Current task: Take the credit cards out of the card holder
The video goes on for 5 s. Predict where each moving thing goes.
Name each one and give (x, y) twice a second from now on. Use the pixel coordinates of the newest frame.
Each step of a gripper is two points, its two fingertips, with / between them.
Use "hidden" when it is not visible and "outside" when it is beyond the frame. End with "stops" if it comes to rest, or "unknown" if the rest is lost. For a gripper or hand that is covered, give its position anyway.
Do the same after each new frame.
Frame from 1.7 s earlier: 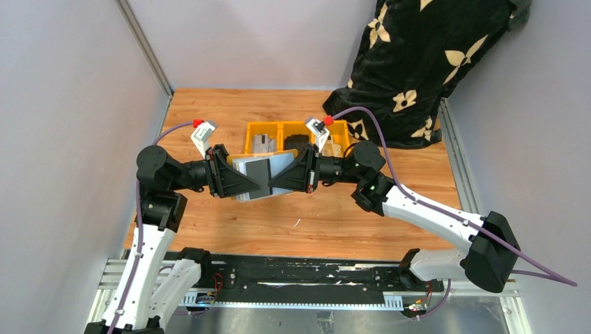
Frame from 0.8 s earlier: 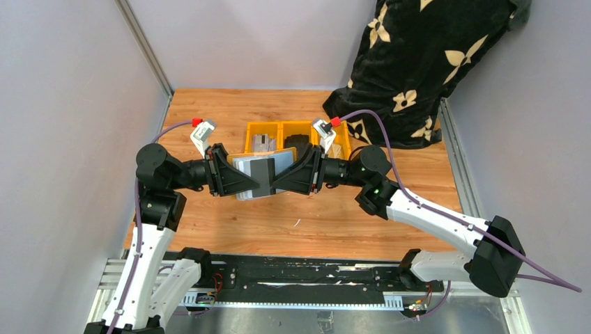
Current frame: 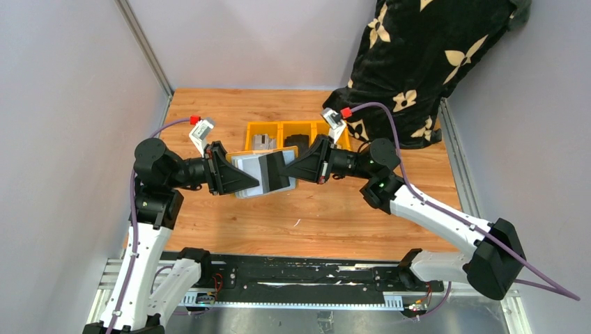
yellow card holder with clear sleeves: (263, 173) (259, 176) (254, 179) (256, 184) (257, 188) (257, 190) (257, 190) (256, 190) (257, 192) (261, 193) (265, 195)
black credit card: (274, 172) (297, 150) (311, 133) (300, 140) (296, 145) stops
robot's left gripper: (259, 179)/(259, 182) (256, 178)/(257, 182) (248, 182)/(251, 186) (249, 187)/(251, 191) (250, 191)/(251, 196) (250, 193)/(251, 197) (251, 193)/(252, 197) (252, 192)/(253, 197) (251, 192)/(253, 198) (252, 194)/(253, 203) (253, 196)/(253, 204)
robot's right gripper: (280, 169)/(280, 169) (326, 129)/(326, 129) (318, 133)/(318, 133) (298, 136)/(298, 136) (294, 141)/(296, 142) (287, 117)/(303, 120) (287, 154)/(288, 146) (268, 195)/(268, 181) (263, 184)/(263, 184) (267, 185)/(267, 185) (269, 186)/(270, 186)

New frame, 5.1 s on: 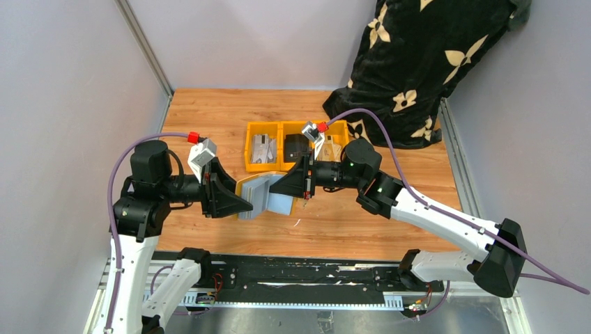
yellow card holder with clear sleeves: (266, 195) (265, 191) (262, 189) (260, 190) (257, 192) (262, 197) (263, 199) (263, 199) (265, 200) (263, 200) (256, 182)
silver credit card: hidden hidden hidden hidden (270, 197) (273, 207) (274, 209) (275, 210) (276, 213) (276, 211) (270, 185)
robot's left gripper: (253, 196)/(253, 205) (251, 190)/(253, 196) (252, 184)/(255, 194) (247, 182)/(249, 186) (242, 186)/(245, 191) (253, 196)/(253, 200) (253, 197)/(253, 202) (254, 196)/(255, 201) (257, 195)/(255, 204) (255, 203)/(254, 206) (252, 184)/(253, 186)
robot's right gripper: (269, 186)/(269, 186) (271, 185)/(271, 185) (269, 186)/(269, 186) (276, 180)/(278, 170) (278, 179)/(284, 168) (277, 189)/(278, 174) (277, 191)/(278, 174) (268, 200)/(268, 198) (270, 203)/(270, 203) (268, 201)/(268, 200) (283, 161)/(289, 149)

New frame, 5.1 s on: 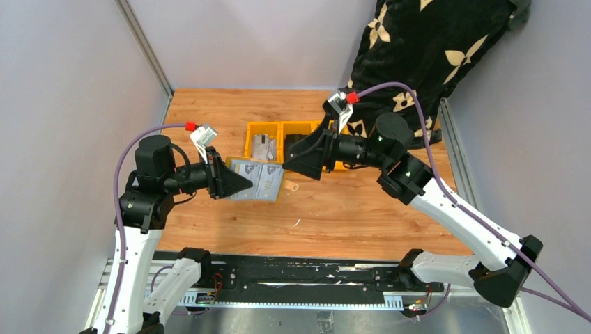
silver credit card: (269, 182) (274, 176) (274, 176) (273, 179) (276, 182) (278, 180) (277, 178) (275, 179) (274, 181) (279, 182) (282, 181)
robot's right gripper: (282, 165)/(287, 151) (260, 187)/(263, 178) (258, 181)/(258, 179) (256, 181)/(256, 181) (263, 184)/(263, 184) (270, 184)/(270, 184) (270, 187)/(268, 183) (263, 184)/(262, 181) (263, 184)/(263, 184) (267, 186)/(267, 186) (272, 184)/(272, 184)

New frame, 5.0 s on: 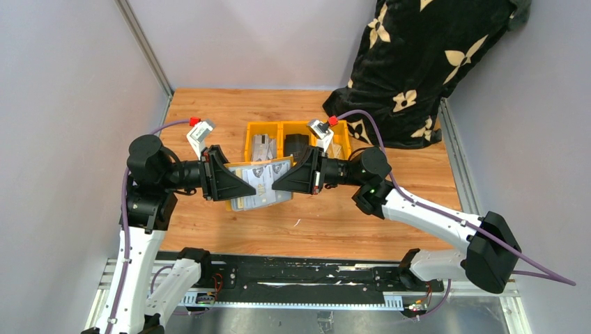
yellow card holder with clear sleeves: (260, 184) (259, 181) (259, 180) (258, 180) (256, 176) (257, 176) (258, 179) (258, 183) (257, 183) (256, 168) (258, 165)
silver credit card: (282, 181) (280, 177) (286, 172) (295, 164) (317, 138) (279, 138) (265, 144) stops
second silver credit card: hidden hidden hidden (278, 177) (275, 173) (275, 174) (276, 178) (276, 181) (275, 181) (275, 165) (277, 161)
robot's left gripper: (256, 187)/(256, 190) (256, 184)/(256, 187) (256, 184)/(256, 186) (256, 182)/(256, 184) (252, 176)/(253, 179) (252, 178)/(253, 181) (252, 181)/(253, 184) (252, 185)/(252, 188) (251, 184)/(251, 188) (252, 169)/(253, 172) (253, 166)/(254, 169)
robot's right gripper: (272, 184)/(272, 184) (269, 183)/(267, 181) (269, 181)/(269, 181) (304, 160)/(304, 160) (328, 136)/(328, 136) (280, 137)/(280, 137) (260, 142)/(260, 142) (254, 142)/(261, 144) (260, 121)/(277, 121) (294, 177)/(302, 173) (287, 178)/(283, 167)

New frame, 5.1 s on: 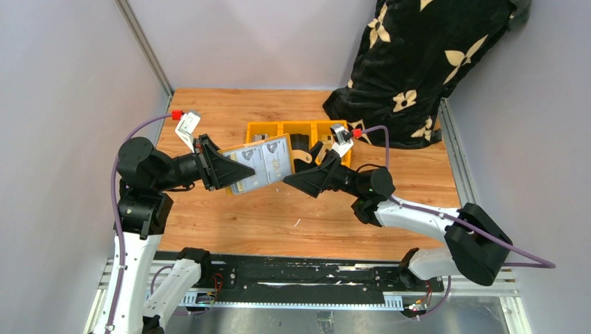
yellow card holder with clear sleeves: (259, 164) (261, 169) (265, 181) (259, 205) (252, 206) (253, 201) (257, 202) (269, 204) stops
second silver credit card: (277, 161) (276, 165) (273, 173) (262, 197) (256, 199) (257, 193) (257, 191) (262, 198) stops
robot's left gripper: (253, 166)/(254, 169) (252, 169)/(255, 175) (244, 171)/(253, 195) (253, 184)/(254, 207) (255, 201)/(255, 201) (253, 191)/(254, 191) (253, 180)/(256, 194) (256, 194)/(257, 207) (260, 212)/(260, 215) (260, 206)/(260, 207) (258, 204)/(259, 214)
robot's right gripper: (284, 178)/(278, 166) (276, 172)/(276, 172) (282, 183)/(282, 183) (272, 205)/(272, 205) (262, 212)/(261, 204) (269, 204)/(267, 195) (262, 191)/(262, 191) (262, 196)/(262, 196) (259, 206)/(259, 206) (274, 222)/(271, 208) (275, 209)/(275, 207)

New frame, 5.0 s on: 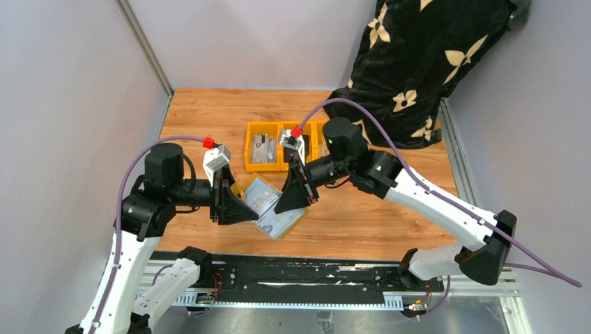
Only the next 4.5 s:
yellow card holder with clear sleeves: (271, 207) (271, 220) (269, 219) (268, 212) (268, 198) (268, 194) (268, 193) (266, 198) stops
second silver credit card: (260, 197) (256, 217) (256, 217) (256, 211) (257, 198) (257, 195) (258, 194) (259, 198) (269, 200) (267, 199)
robot's left gripper: (258, 204)/(259, 215) (261, 213)/(261, 221) (262, 227)/(262, 228) (262, 221)/(262, 222) (264, 203)/(264, 203) (264, 201)/(264, 201) (265, 200)/(265, 201) (264, 205)/(263, 208) stops
robot's right gripper: (275, 209)/(275, 207) (275, 222)/(275, 219) (275, 223)/(274, 219) (286, 195)/(289, 183) (280, 197)/(281, 189) (271, 195)/(271, 189) (265, 192)/(266, 190) (265, 195)/(265, 195) (275, 200)/(275, 200) (269, 200)/(268, 198)

